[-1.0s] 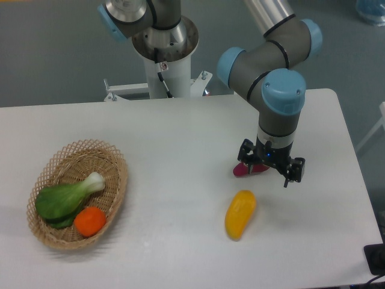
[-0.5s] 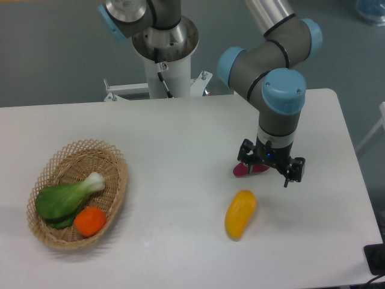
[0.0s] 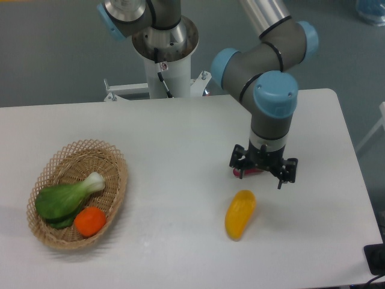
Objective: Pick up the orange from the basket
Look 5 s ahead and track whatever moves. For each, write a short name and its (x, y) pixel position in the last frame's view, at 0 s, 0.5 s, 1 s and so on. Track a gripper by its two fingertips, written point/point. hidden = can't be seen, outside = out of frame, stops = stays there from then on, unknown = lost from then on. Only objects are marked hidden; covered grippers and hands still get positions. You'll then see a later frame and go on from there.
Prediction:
orange: (90, 222) (90, 222) (90, 222) (90, 222) (90, 222) (90, 222) (89, 223) (90, 223) (108, 223) (125, 223) (164, 219)
gripper: (278, 185)/(243, 176) (246, 196)/(212, 191) (179, 210)/(143, 209) (125, 214)/(88, 214) (102, 210)/(65, 213) (101, 211)/(66, 216) (103, 216)/(69, 222) (98, 218)/(74, 222) (88, 214)/(62, 218) (122, 219)/(96, 222) (181, 214)/(155, 215)

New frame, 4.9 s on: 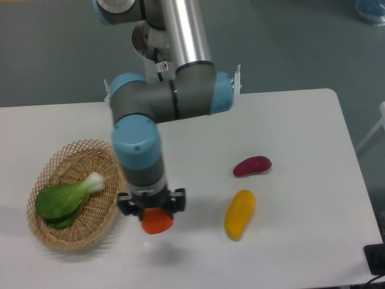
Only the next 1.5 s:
orange: (157, 220) (190, 212) (210, 208) (218, 206)
gripper: (171, 216)/(145, 218) (206, 207)/(181, 206) (224, 207)/(199, 205) (231, 208)/(206, 202)

